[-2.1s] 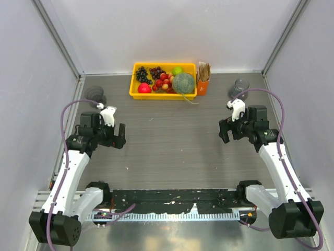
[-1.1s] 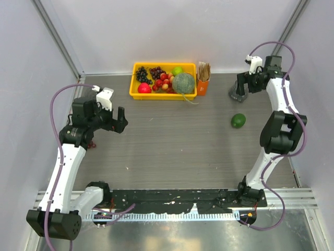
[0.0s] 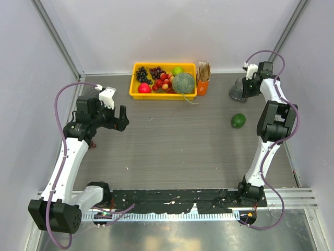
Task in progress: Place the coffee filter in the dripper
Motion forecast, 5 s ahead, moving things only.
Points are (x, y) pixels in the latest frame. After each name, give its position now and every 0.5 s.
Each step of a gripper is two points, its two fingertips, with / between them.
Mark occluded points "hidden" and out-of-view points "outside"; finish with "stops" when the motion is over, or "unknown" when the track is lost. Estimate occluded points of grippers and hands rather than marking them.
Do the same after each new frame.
glass coffee carafe: (239, 90) (234, 85) (192, 115) (171, 133) (170, 129) (171, 128) (171, 128) (170, 130) (170, 132) hidden (165, 133)
robot's left gripper: (112, 116)/(128, 121) (108, 119)/(125, 123) (96, 117)/(114, 118) (98, 120)/(115, 121) (98, 121)/(115, 121) (98, 120)/(115, 121) (98, 120)/(115, 121) (99, 122)/(116, 122) (100, 121)/(117, 121) (101, 121)/(117, 120) (104, 121)/(119, 120)
robot's right gripper: (243, 97)/(245, 96) (246, 84)/(249, 82) (202, 120)/(203, 117) (181, 136)/(182, 133) (179, 132)/(180, 130) (178, 139)/(185, 127) (189, 128)/(193, 123) (186, 134)/(189, 128) (172, 146)/(175, 141) (161, 149)/(163, 145) (156, 141)/(158, 138)

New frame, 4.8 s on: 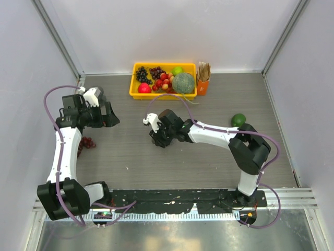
glass coffee carafe: (165, 134) (165, 131) (164, 127) stops
smoky transparent coffee dripper: (95, 96) (95, 96) (95, 96) (95, 96) (95, 96) (95, 96) (95, 95) (95, 97) (117, 95) (145, 94) (163, 99)
robot's left gripper: (103, 121)/(119, 120) (105, 121)/(120, 120) (105, 119)/(120, 118) (89, 113)/(105, 111) (87, 101)/(100, 99) (91, 105)/(100, 103) (94, 103)/(97, 102) (95, 104)/(97, 104) (102, 98)/(104, 99) (137, 108)/(138, 110) (151, 101)/(151, 103)
robot's right gripper: (157, 144)/(159, 141) (152, 136)/(156, 132) (148, 133)/(152, 127) (175, 116)/(186, 105) (196, 126)/(209, 116) (196, 126)/(210, 117) (196, 127)/(209, 118) (196, 128)/(208, 118) (198, 132)/(209, 121) (205, 128)/(217, 118) (205, 130)/(216, 120)

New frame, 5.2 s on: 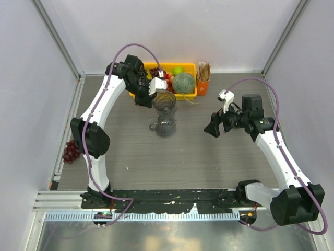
smoky transparent coffee dripper: (165, 104) (164, 111) stops
robot's left gripper: (152, 105)/(152, 107) (151, 115)/(151, 117) (151, 116)/(151, 118) (151, 116)/(151, 118) (153, 117)/(153, 119) (153, 115)/(153, 117) (154, 116)/(154, 117) (153, 114)/(154, 118) (153, 109)/(156, 124) (154, 106)/(156, 121) (154, 108)/(156, 120)

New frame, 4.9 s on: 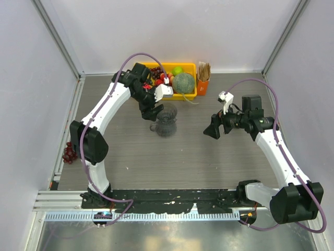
robot's left gripper: (154, 108)/(156, 120) (156, 108)/(158, 120) (153, 104)/(155, 120) (128, 105)/(138, 121) (105, 119)/(120, 128) (101, 121)/(116, 129) (105, 120)/(118, 127) stops
robot's right gripper: (204, 132)/(214, 122) (204, 133)/(214, 123) (204, 133)/(214, 123) (206, 132)/(216, 122) (209, 132)/(221, 122) (210, 118)/(223, 110) (208, 74)/(218, 72) (199, 63)/(205, 61) (199, 62)/(205, 60) (198, 64)/(203, 63) (201, 62)/(201, 62)

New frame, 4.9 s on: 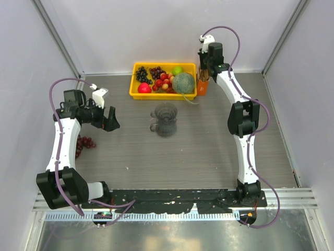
brown paper coffee filter: (204, 73) (204, 73) (205, 63) (209, 64) (197, 91) (179, 126) (169, 126) (168, 128) (168, 132) (168, 137) (169, 138)
robot's left gripper: (106, 119)/(120, 126) (106, 119)/(119, 125) (106, 116)/(120, 122) (109, 112)/(122, 121) (126, 119)/(134, 137) (141, 118)/(145, 136) (152, 114)/(155, 134) (156, 123)/(156, 128) (156, 127)/(156, 127) (159, 131)/(159, 131) (158, 129)/(159, 136)
robot's right gripper: (200, 62)/(201, 62) (200, 62)/(201, 62) (203, 49)/(203, 49) (207, 44)/(208, 44) (189, 80)/(189, 80) (172, 113)/(172, 113) (163, 113)/(163, 113) (161, 115)/(161, 114) (164, 121)/(164, 112) (161, 130)/(161, 122) (160, 129)/(160, 128)

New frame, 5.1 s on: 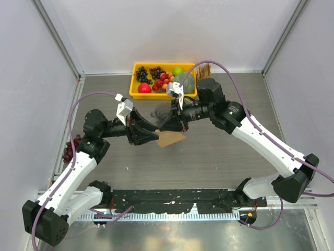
brown paper coffee filter: (170, 138) (170, 140) (170, 140) (171, 141) (172, 146) (172, 147) (171, 147) (171, 147) (172, 147) (174, 150) (173, 153)
robot's left gripper: (158, 129)/(159, 136) (159, 134)/(159, 135) (159, 135)/(159, 135) (157, 134)/(157, 140) (158, 136)/(157, 140) (159, 139)/(159, 139) (160, 139)/(159, 139) (162, 141)/(162, 141) (160, 139)/(160, 141) (158, 136)/(157, 144) (161, 139)/(160, 146)
robot's right gripper: (160, 129)/(160, 129) (161, 130)/(161, 130) (164, 137)/(164, 128) (167, 137)/(167, 137) (167, 142)/(167, 142) (167, 144)/(167, 144) (167, 145)/(167, 145) (165, 144)/(165, 144) (166, 144)/(166, 144) (169, 148)/(169, 147) (168, 151)/(168, 151)

